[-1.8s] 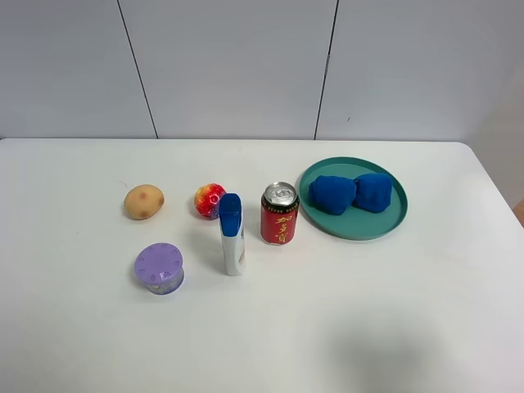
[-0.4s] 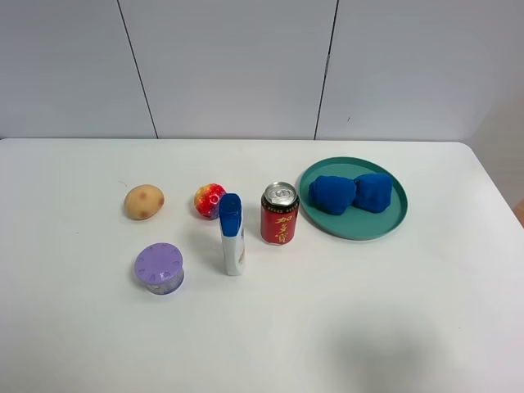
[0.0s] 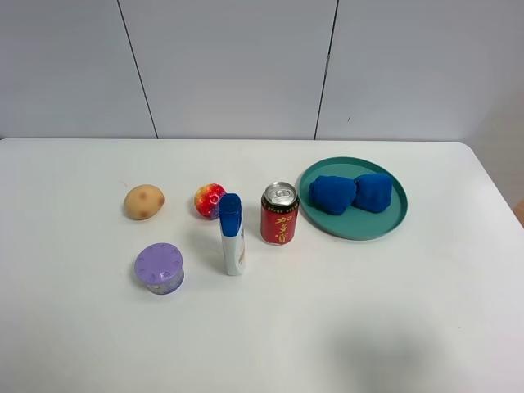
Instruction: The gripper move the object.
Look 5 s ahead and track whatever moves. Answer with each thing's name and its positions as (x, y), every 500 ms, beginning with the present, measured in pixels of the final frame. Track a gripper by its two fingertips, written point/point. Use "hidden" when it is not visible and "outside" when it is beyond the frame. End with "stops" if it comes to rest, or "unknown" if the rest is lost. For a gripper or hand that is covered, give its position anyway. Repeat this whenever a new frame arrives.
tan potato: (144, 202) (144, 202) (144, 202) (144, 202) (144, 202) (144, 202) (144, 202) (143, 196) (152, 147) (232, 105) (341, 150)
black robot gripper: outside outside (29, 120)/(96, 128) (78, 160)/(132, 164) (93, 175)/(144, 178) (109, 189)/(156, 191) (123, 200)/(162, 202) (129, 192)/(150, 196) (137, 141)/(154, 148) (217, 98)/(233, 107) (339, 142)/(341, 150)

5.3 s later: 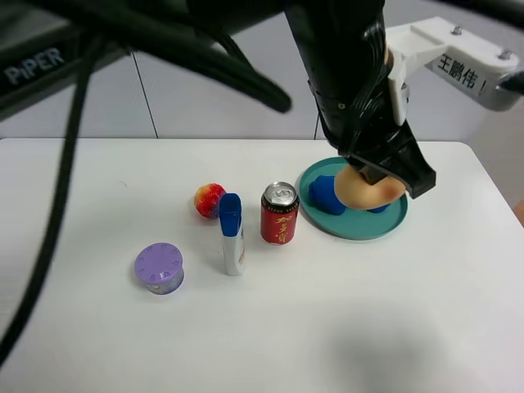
tan potato: (370, 184) (360, 213) (350, 243) (342, 266) (342, 267) stops
black robot gripper: (380, 177)/(369, 183) (369, 206)/(360, 213) (359, 235)/(351, 243) (351, 258)/(344, 268) (360, 239)/(361, 261) (335, 93)/(330, 110) outside outside outside outside outside

